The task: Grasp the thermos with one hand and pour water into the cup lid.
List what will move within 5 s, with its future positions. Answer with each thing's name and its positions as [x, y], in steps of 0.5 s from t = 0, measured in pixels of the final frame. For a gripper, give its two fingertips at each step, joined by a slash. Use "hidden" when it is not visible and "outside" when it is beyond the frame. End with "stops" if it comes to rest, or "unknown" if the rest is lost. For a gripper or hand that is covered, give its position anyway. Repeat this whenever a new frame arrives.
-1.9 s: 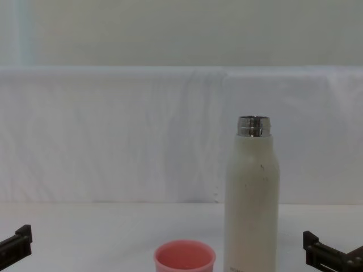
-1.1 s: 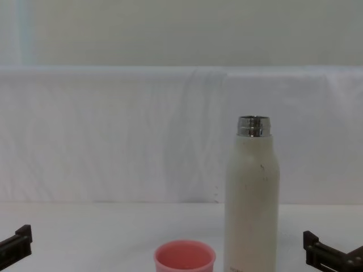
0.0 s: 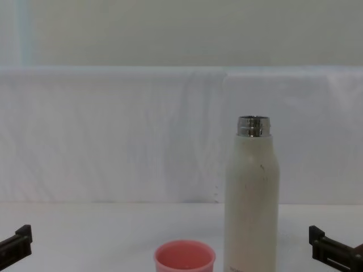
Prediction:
robot's right gripper: [311, 226]/outside [299, 213]/[352, 204] [275, 214]/[324, 204] [261, 212]/[310, 203] [255, 212]/[303, 203] [249, 209]/[296, 201] [240, 206]/[286, 197] [234, 203]/[280, 193] [228, 201]/[274, 192] [224, 200]/[269, 191] [223, 201]/[268, 192]

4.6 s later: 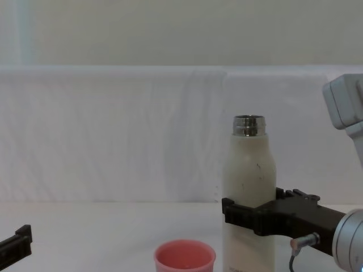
white thermos with steel neck: [249, 203] [250, 203] [251, 203] [259, 199] [267, 195] [276, 191] [281, 193] [275, 206] [278, 212] [281, 218] [285, 224]
robot's right gripper: [223, 200]/[268, 191] [223, 201]/[268, 192] [224, 200]/[268, 192] [225, 200]/[268, 192] [232, 195]/[276, 186] [248, 188]/[292, 171] [252, 204]/[291, 170] [249, 223]/[282, 178] [256, 231]/[282, 179] [263, 239]/[284, 184] [268, 247]/[284, 191]

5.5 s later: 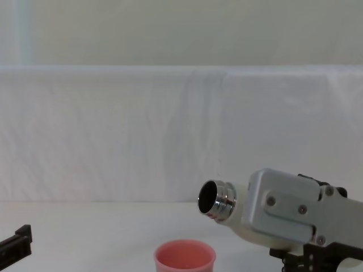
robot's right gripper: [269, 248]/[282, 190] [270, 250]/[280, 192] [273, 252]/[280, 193] [271, 252]/[277, 193] [270, 252]/[274, 194] [269, 252]/[272, 193] [269, 252]/[270, 193] [272, 252]/[272, 193] [271, 250]/[270, 192] [270, 249]/[268, 190] [271, 246]/[268, 188]

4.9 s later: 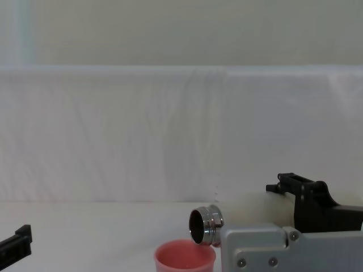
white thermos with steel neck: [281, 220] [280, 217] [280, 215] [280, 215] [280, 215] [280, 214] [281, 213] [281, 213] [281, 213] [283, 213] [286, 210]
robot's right gripper: [271, 247]/[268, 189] [271, 243]/[267, 185] [270, 242]/[266, 184] [271, 241]/[266, 184] [271, 241]/[265, 184] [273, 240]/[266, 182] [273, 239]/[266, 182] [273, 239]/[267, 181] [274, 240]/[267, 183] [273, 240]/[267, 183] [274, 237]/[276, 179]

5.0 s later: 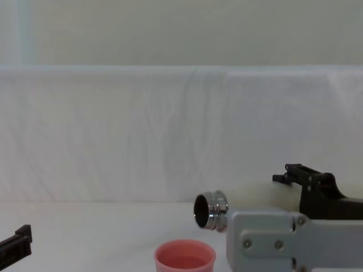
white thermos with steel neck: [286, 210] [299, 195] [311, 180] [300, 185] [290, 189] [273, 192] [261, 195] [258, 199] [260, 201] stops
robot's right gripper: [274, 237]/[276, 179] [276, 217]/[296, 162] [285, 189]/[325, 154] [270, 187]/[314, 164] [262, 188]/[306, 177] [246, 188]/[289, 181] [233, 193]/[276, 185] [231, 200]/[274, 192] [233, 202]/[276, 194] [232, 206]/[275, 196] [231, 206]/[274, 196]

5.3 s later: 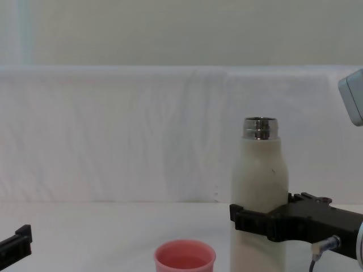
robot's right gripper: [231, 207]/[275, 196] [231, 207]/[276, 196] [234, 207]/[279, 197] [240, 208]/[285, 199] [238, 210]/[283, 199] [250, 212]/[295, 201] [258, 217]/[304, 205] [280, 225]/[328, 214] [274, 235]/[325, 221] [257, 238]/[309, 225] [252, 242]/[303, 228]

